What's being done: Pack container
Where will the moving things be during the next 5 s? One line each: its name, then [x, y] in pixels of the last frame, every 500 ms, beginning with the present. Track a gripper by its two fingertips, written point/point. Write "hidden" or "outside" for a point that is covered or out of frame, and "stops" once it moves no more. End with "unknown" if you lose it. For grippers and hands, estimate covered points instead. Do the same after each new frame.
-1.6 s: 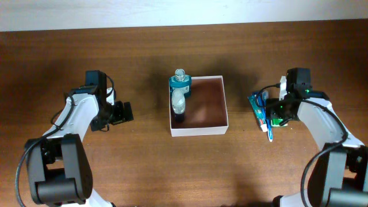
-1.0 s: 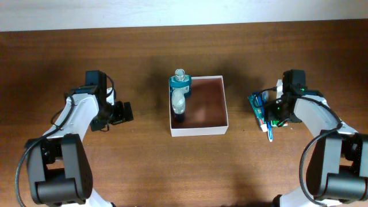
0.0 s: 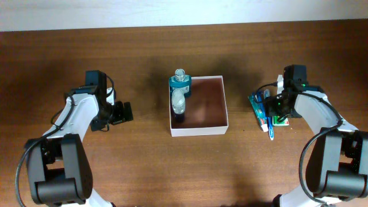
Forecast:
green and white soap box: [280, 116] [282, 115] [283, 115] [285, 114] [283, 110] [265, 101] [226, 97] [217, 101] [209, 105] [202, 108] [202, 107]
robot's right gripper: [268, 111]/[287, 111] [276, 113]/[291, 115] [272, 115]/[287, 117] [280, 114]/[284, 114] [283, 105]/[283, 105] [264, 95]/[265, 95] [215, 96]/[216, 96] [204, 103]/[206, 103] [201, 105]/[211, 104] [199, 95]/[214, 92] [249, 91]/[265, 92]

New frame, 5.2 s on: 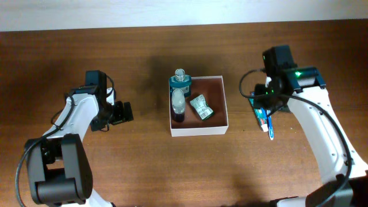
teal toothpaste tube: [258, 113] [258, 113] [258, 113] [258, 113] [257, 113] [256, 108] [255, 103] [254, 99] [225, 101] [203, 103] [206, 105]
robot's right gripper: [258, 103]/[274, 104] [255, 118]/[269, 120] [257, 122]/[271, 124] [252, 127]/[265, 127] [250, 127]/[263, 128] [253, 126]/[256, 126] [255, 127]/[256, 127] [253, 110]/[253, 110] [222, 108]/[222, 108] [206, 113]/[206, 113] [203, 114]/[214, 112]

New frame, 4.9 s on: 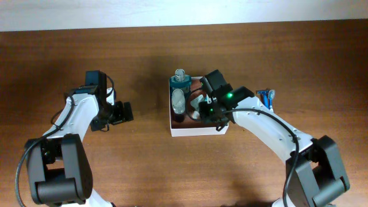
blue and white toothbrush: [271, 114] [271, 114] [271, 114] [271, 114] [271, 114] [272, 114] [272, 115] [269, 111] [267, 106] [254, 99] [228, 93]
robot's right gripper: [202, 115]/[213, 113] [223, 93]/[237, 92] [253, 96]/[273, 99] [262, 105]/[282, 109] [265, 123]/[281, 128] [266, 130]/[272, 131] [269, 130]/[270, 130] [271, 128]/[271, 128] [274, 124]/[274, 124] [247, 116]/[247, 116] [226, 115]/[226, 115]

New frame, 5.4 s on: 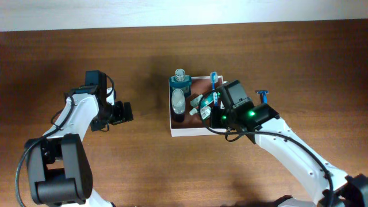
blue and white toothbrush: [216, 97] [214, 107] stops
robot's right gripper: [215, 116]/[215, 116] [212, 116]/[212, 116] [215, 109]/[215, 109] [247, 95]/[247, 95] [272, 94]/[272, 94] [266, 100]/[267, 100] [269, 100]/[269, 100] [262, 98]/[275, 99] [260, 99]/[271, 99] [263, 102]/[264, 102] [263, 104]/[263, 104]

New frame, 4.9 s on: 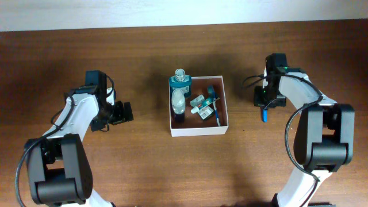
blue disposable razor: [265, 107] [247, 95] [232, 94] [218, 101] [210, 105] [213, 107] [216, 109] stops
robot's right gripper: [263, 104]/[263, 104] [253, 85]/[253, 85] [215, 91]/[215, 91] [206, 99]/[206, 99] [206, 99]/[207, 99] [206, 99]/[206, 99] [205, 102]/[207, 102] [206, 102]/[209, 102] [230, 85]/[234, 85] [301, 153]/[308, 150] outside

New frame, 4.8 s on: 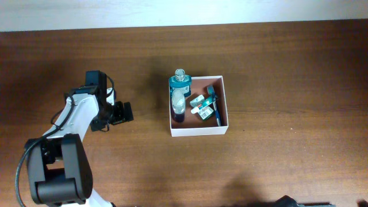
robot's right gripper: outside/[355, 201] outside outside/[359, 200] [250, 155]/[275, 142] [229, 144]/[251, 135] [228, 141]/[251, 132] [229, 141]/[252, 134] [229, 141]/[252, 134] [231, 139]/[255, 133] [255, 127]/[280, 130] [255, 127]/[280, 130]

